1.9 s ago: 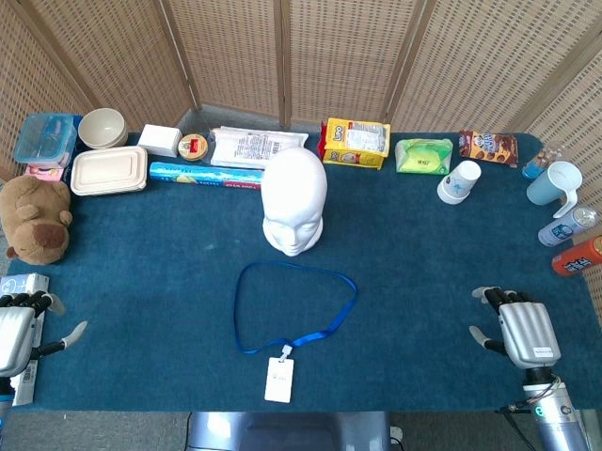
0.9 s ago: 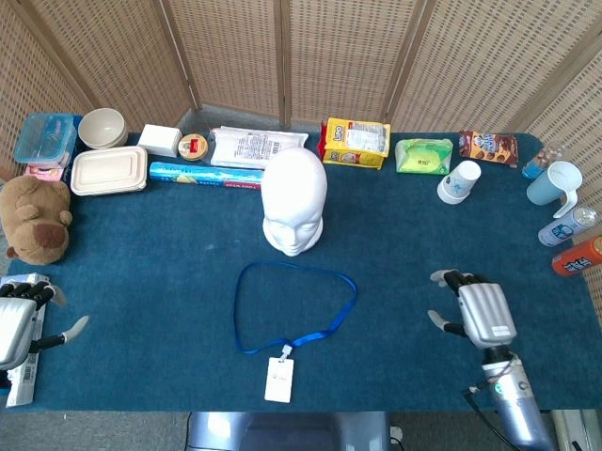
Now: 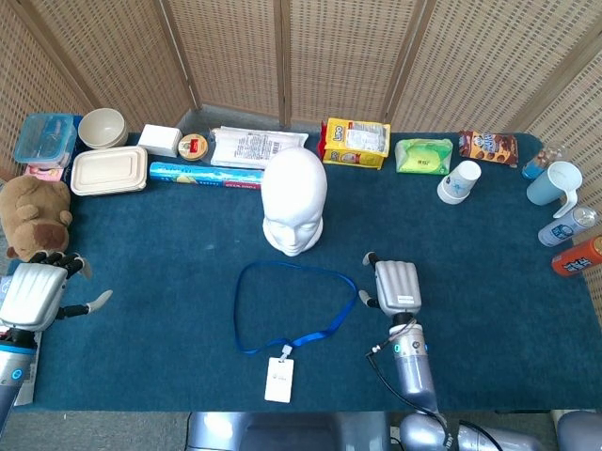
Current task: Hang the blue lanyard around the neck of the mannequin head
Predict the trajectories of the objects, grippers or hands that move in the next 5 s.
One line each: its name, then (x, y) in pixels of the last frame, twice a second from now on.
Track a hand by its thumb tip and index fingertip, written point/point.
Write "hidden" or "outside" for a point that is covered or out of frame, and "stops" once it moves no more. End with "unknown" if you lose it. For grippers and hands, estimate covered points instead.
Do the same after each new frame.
left robot hand: (111, 291)/(89, 277) (119, 290)/(97, 277) (118, 292)/(97, 279) (118, 291)/(98, 279) (119, 292)/(99, 280) (119, 293)/(99, 281) (119, 293)/(99, 281) (123, 290)/(103, 278) (157, 282)/(137, 266) (199, 273)/(180, 260) (218, 270)/(208, 261)
right robot hand: (360, 291)/(364, 263) (347, 291)/(353, 268) (345, 287)/(350, 268) (345, 285)/(351, 270) (347, 282)/(351, 273) (347, 281)/(350, 275) (346, 280)/(349, 275) (345, 280)/(348, 275) (340, 283)/(343, 278) stops

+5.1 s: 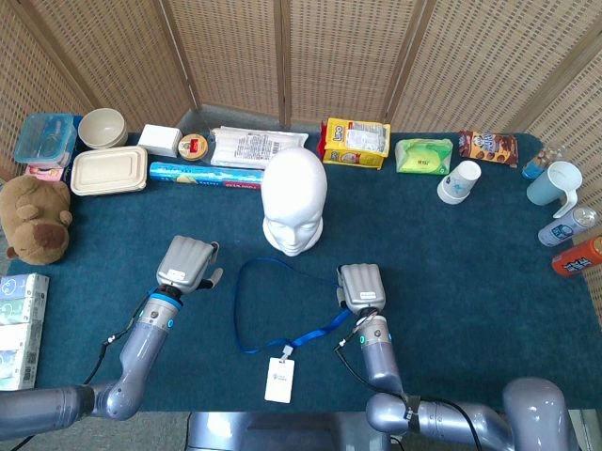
blue lanyard with white badge: (287, 332) (287, 332) (288, 332) (289, 331) (289, 331) (290, 331) (290, 331) (288, 330) (286, 328) (283, 320) (283, 293)
left robot hand: (221, 270)/(213, 261) (230, 274)/(223, 264) (240, 276)/(233, 266) (247, 274)/(241, 266) (246, 274)/(240, 266) (245, 272)/(240, 267) (245, 270)/(241, 267) (245, 269)/(240, 265) (240, 263)/(234, 260) (231, 249)/(224, 247) (230, 230)/(222, 229)
right robot hand: (339, 288)/(340, 283) (339, 287)/(342, 283) (341, 286)/(343, 282) (341, 286)/(344, 282) (342, 287)/(345, 283) (343, 287)/(346, 283) (344, 287)/(346, 283) (343, 287)/(345, 283) (337, 288)/(340, 284) (334, 282)/(336, 278) (340, 266)/(341, 261)

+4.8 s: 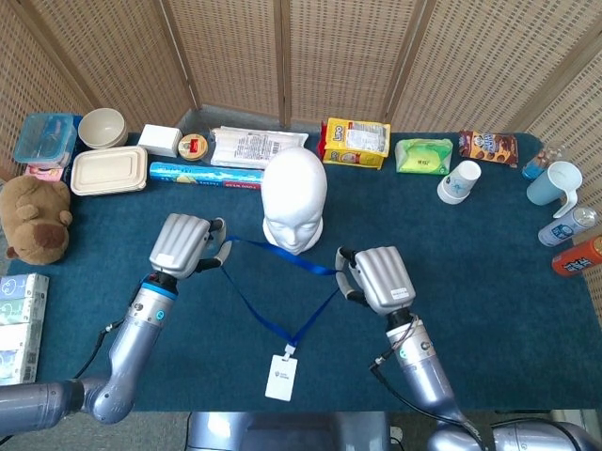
blue lanyard with white badge: (282, 313) (285, 263) (283, 244) (284, 223) (289, 208) (293, 202) (297, 202) (300, 202) (298, 225) (298, 238) (297, 246)
left robot hand: (230, 241)/(223, 240) (230, 213)/(221, 212) (227, 188)/(216, 187) (236, 164)/(226, 166) (246, 146)/(237, 148) (248, 139)/(239, 142) (247, 145)/(238, 148) (245, 149)/(237, 153) (251, 171)/(241, 134) (243, 178)/(228, 133) (213, 198)/(195, 149)
right robot hand: (338, 273)/(339, 269) (342, 255)/(343, 250) (340, 227)/(341, 223) (330, 198)/(331, 193) (327, 166)/(329, 161) (335, 149)/(336, 143) (347, 145)/(349, 139) (357, 144)/(359, 139) (360, 154)/(357, 133) (353, 156)/(352, 129) (357, 179)/(358, 146)

